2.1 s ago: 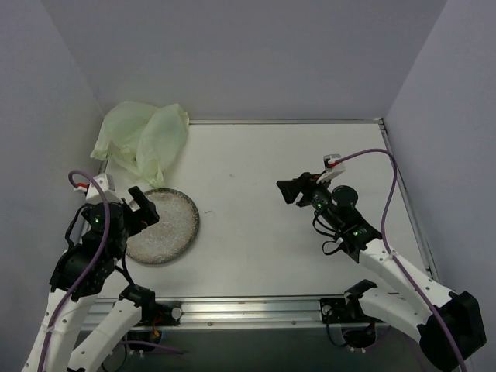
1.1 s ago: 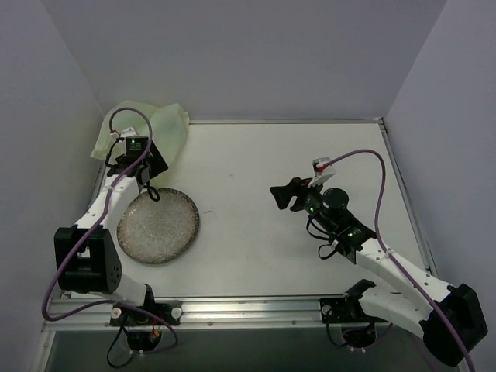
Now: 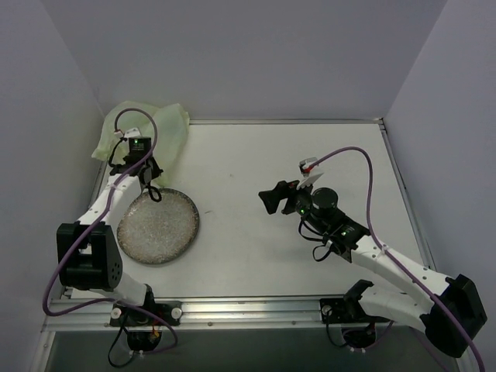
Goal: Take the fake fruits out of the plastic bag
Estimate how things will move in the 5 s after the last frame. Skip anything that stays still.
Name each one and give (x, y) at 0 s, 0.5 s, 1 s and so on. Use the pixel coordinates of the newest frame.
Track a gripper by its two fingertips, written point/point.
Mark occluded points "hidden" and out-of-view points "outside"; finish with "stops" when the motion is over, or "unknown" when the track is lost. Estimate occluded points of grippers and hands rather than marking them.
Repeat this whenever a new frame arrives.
pale green plastic bag: (144, 139) (141, 138) (143, 139) (144, 140) (144, 140) (144, 135) (137, 142) (131, 148) (140, 137) (152, 154) (163, 164)
robot's left gripper: (154, 169)/(154, 169) (166, 149)/(166, 149) (125, 149)/(139, 141) (85, 187)/(102, 165) (92, 173)/(110, 155) (98, 148)/(98, 148) (98, 107)/(98, 107) (103, 107)/(103, 107) (105, 98)/(105, 98) (124, 137)/(124, 137) (131, 172)/(131, 172)
robot's right gripper: (260, 194)/(279, 188) (242, 196)/(265, 188) (195, 196)/(218, 186) (154, 192)/(174, 179) (161, 184)/(161, 184) (165, 162)/(165, 162) (168, 155)/(168, 155) (169, 145)/(169, 145) (168, 129)/(168, 129) (191, 142)/(191, 142) (210, 185)/(210, 185)

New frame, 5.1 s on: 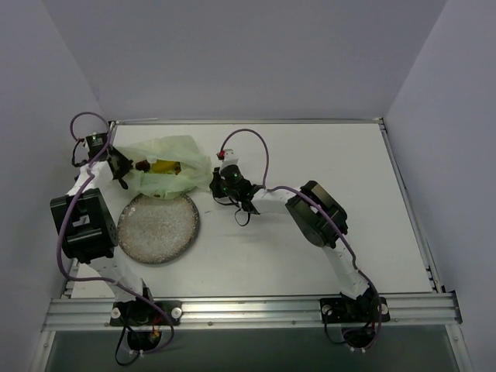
pale green plastic bag: (165, 166) (165, 160) (163, 166) (161, 167) (166, 164) (174, 160) (178, 159) (177, 158) (178, 158) stops
yellow fake mango: (164, 166) hidden (164, 165) (164, 166) (169, 163) (179, 160) (188, 159) (190, 157) stops
green fake grapes: hidden hidden (152, 174) (151, 175) (158, 169) (167, 163) (177, 162) (179, 162) stops
robot's left gripper: (133, 165)/(133, 165) (152, 128)/(152, 128) (128, 171)/(128, 171) (130, 178)/(130, 178) (134, 175)/(134, 175) (155, 149)/(155, 149) (127, 163)/(141, 149) (170, 161)/(170, 161) (182, 157)/(189, 151) (188, 156)/(202, 143) (191, 154)/(203, 142)
robot's right gripper: (211, 185)/(211, 185) (213, 175)/(213, 175) (206, 186)/(206, 186) (203, 186)/(225, 177) (180, 159)/(200, 147) (210, 177)/(210, 177) (213, 173)/(213, 173) stops

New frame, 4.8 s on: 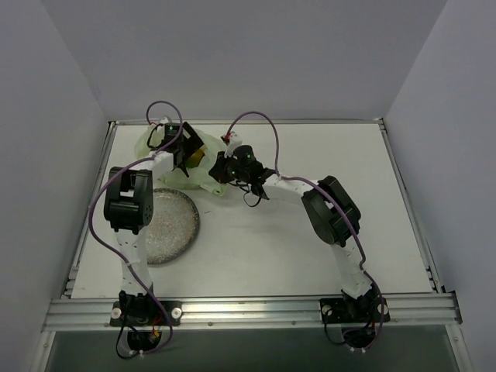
pale green plastic bag: (181, 158) (183, 158) (184, 158) (183, 158) (182, 158) (182, 158) (186, 162) (191, 167) stops
yellow fake mango: (193, 157) (193, 157) (186, 149) (172, 167) (158, 213) (154, 226) stops
dark green fake avocado: hidden hidden (206, 158) (206, 158) (206, 158) (206, 158) (207, 161) (210, 165) stops
robot's left gripper: (190, 153)/(204, 140) (193, 151)/(199, 144) (185, 147)/(191, 140) (172, 163)/(179, 156) (149, 215)/(157, 208) (144, 225)/(159, 211) (181, 170)/(189, 166) (197, 172)/(203, 169) (194, 176)/(208, 170) (192, 159)/(207, 154) (201, 172)/(211, 169)
robot's right gripper: (209, 173)/(209, 173) (213, 169)/(213, 169) (217, 167)/(217, 167) (219, 171)/(219, 171) (220, 171)/(220, 171) (218, 171)/(218, 171) (220, 181)/(220, 181) (228, 190)/(228, 190) stops

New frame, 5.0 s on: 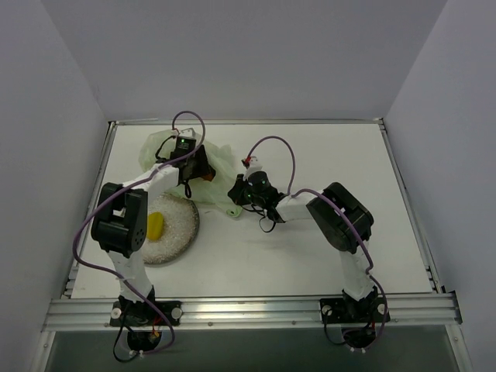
orange-brown fake kiwi: (206, 174) hidden (204, 172) (176, 169) hidden (182, 214) (183, 210) (182, 215) stops
robot's left gripper: (201, 172)/(212, 169) (202, 181)/(218, 177) (196, 177)/(209, 173) (176, 171)/(189, 166) (165, 220)/(181, 212) (183, 193)/(198, 186) (205, 177)/(212, 174) (207, 170)/(214, 166) (209, 158)/(222, 151) stops
robot's right gripper: (229, 194)/(229, 194) (227, 195)/(227, 195) (227, 195)/(227, 195) (225, 193)/(225, 193) (226, 194)/(226, 194) (227, 190)/(227, 190) (225, 176)/(225, 176) (227, 179)/(227, 179) (229, 184)/(229, 184) stops

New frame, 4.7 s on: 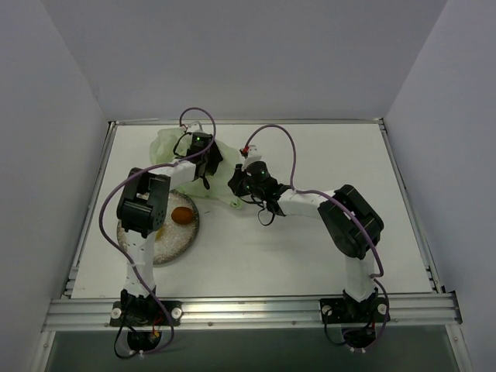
dark green fake avocado: hidden hidden (185, 198) (175, 228) (170, 241) stops
robot's left gripper: (210, 158)/(221, 153) (203, 150)/(214, 145) (171, 202)/(184, 197) (159, 232)/(178, 223) (172, 198)/(180, 193) (198, 159)/(198, 159) (180, 157)/(194, 152) (181, 147)/(198, 142) (187, 142)/(196, 139) (184, 149)/(193, 145) (175, 167)/(184, 162)

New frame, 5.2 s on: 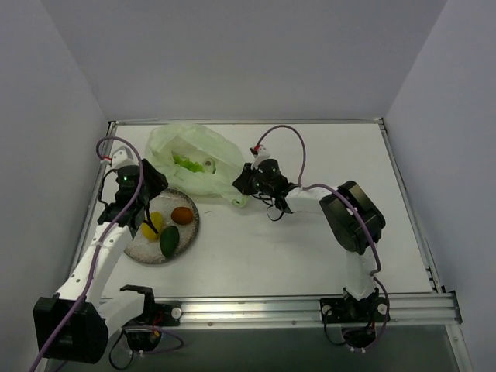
robot's left gripper: (156, 182)/(166, 176) (154, 207)/(163, 199) (161, 191)/(175, 182) (189, 162)/(201, 157) (173, 159)/(183, 154) (163, 172)/(178, 165) (177, 173)/(191, 166) (188, 172)/(193, 170) (187, 168)/(190, 167) (187, 162)/(187, 162) (186, 157)/(189, 155)

